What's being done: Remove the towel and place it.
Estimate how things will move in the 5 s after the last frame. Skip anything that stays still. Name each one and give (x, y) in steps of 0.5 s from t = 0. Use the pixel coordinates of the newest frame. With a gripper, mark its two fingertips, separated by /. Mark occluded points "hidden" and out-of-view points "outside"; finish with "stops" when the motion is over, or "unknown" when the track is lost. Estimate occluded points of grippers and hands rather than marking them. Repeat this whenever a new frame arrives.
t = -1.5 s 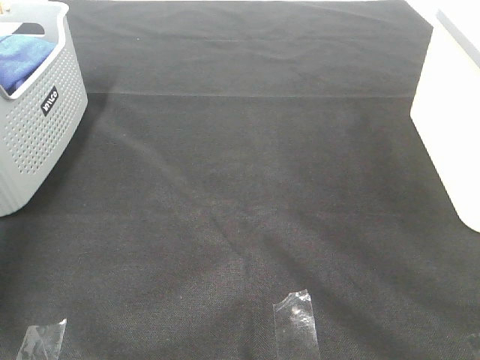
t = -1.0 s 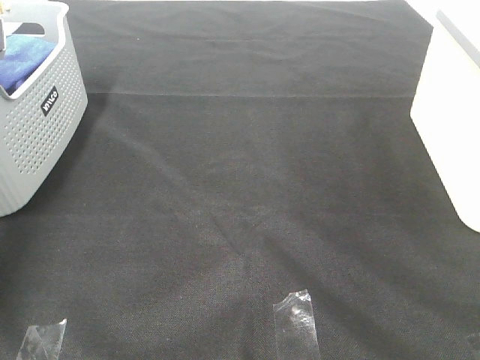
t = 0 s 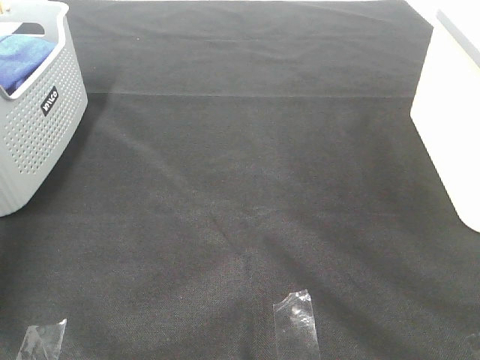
blue towel: (19, 60) (19, 57) (20, 48) (53, 42) (100, 48) (125, 64) (140, 73) (142, 74) (145, 76) (148, 78) (162, 72)
right gripper: outside outside outside outside outside (388, 64)/(352, 99) (320, 60)/(301, 87) (277, 79)/(257, 104) (235, 98)/(213, 122) (215, 110)/(203, 125) (237, 96)/(236, 101)

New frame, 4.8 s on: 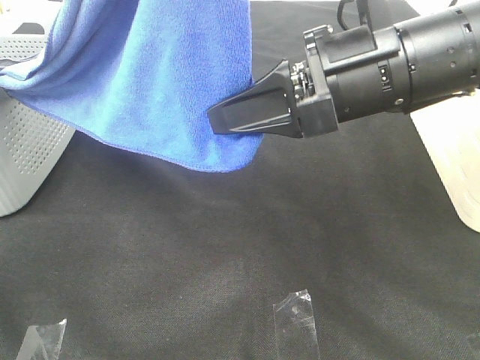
blue towel: (150, 79) (181, 62) (266, 80) (297, 81) (262, 67) (246, 75) (232, 68) (218, 58) (215, 54) (250, 56) (252, 57)
right gripper: (212, 115)/(210, 121) (275, 67)/(276, 71) outside outside outside outside outside outside outside outside outside

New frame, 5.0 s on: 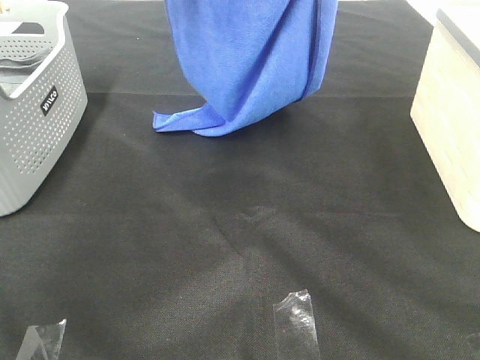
blue towel: (252, 57) (257, 64) (228, 74) (219, 105) (227, 157) (232, 204) (230, 233) (229, 259) (231, 260) stops
left gripper: outside outside outside (27, 67)/(32, 62) (27, 181)/(32, 174) (27, 272)/(33, 264) outside outside outside outside outside
right gripper: outside outside outside (358, 76)/(363, 82) (376, 154)/(382, 161) (394, 228)/(400, 236) (408, 291)/(414, 298) (421, 349)/(427, 355) outside outside outside

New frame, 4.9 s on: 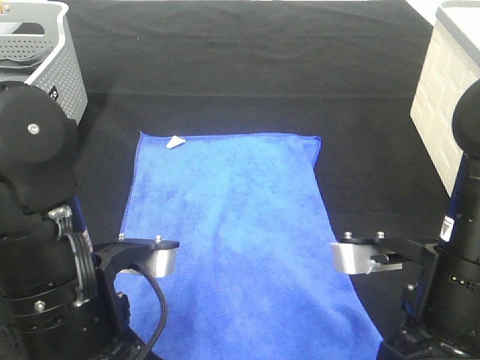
left gripper: outside outside outside (79, 201)/(133, 211) (97, 145)/(145, 146) (122, 129)/(162, 124) (125, 146)/(160, 139) (123, 147)/(156, 140) (126, 148)/(157, 141) (133, 148)/(166, 142) (156, 149)/(191, 145)
right gripper: outside outside outside (372, 139)/(384, 148) (349, 97)/(375, 104) (330, 96)/(361, 101) (319, 130)/(345, 138) (319, 135)/(345, 140) (316, 145)/(341, 150) (312, 143)/(337, 147) (290, 141)/(317, 143)

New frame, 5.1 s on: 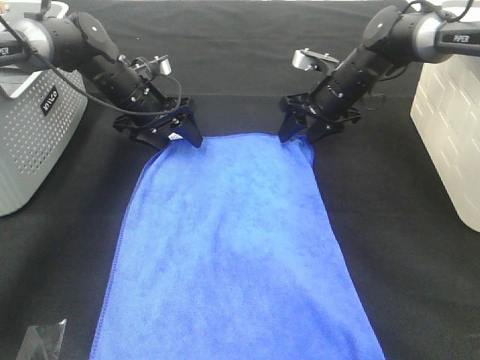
blue towel: (233, 260) (235, 260) (238, 251) (241, 230) (244, 216) (246, 222) (245, 232) (245, 236) stops
left gripper: (164, 149)/(199, 146) (175, 153)/(181, 153) (180, 128)/(184, 126) (175, 93)/(179, 91) (174, 63)/(178, 61) (181, 74)/(185, 72) (182, 88)/(186, 85) (183, 96)/(187, 94) (180, 91)/(197, 91) (157, 61)/(191, 61) outside
right gripper: (281, 141)/(309, 142) (297, 144)/(303, 144) (297, 130)/(301, 131) (300, 82)/(303, 83) (306, 53)/(310, 55) (305, 65)/(309, 67) (305, 93)/(308, 94) (305, 99)/(309, 101) (297, 92)/(311, 92) (307, 69)/(336, 69) outside

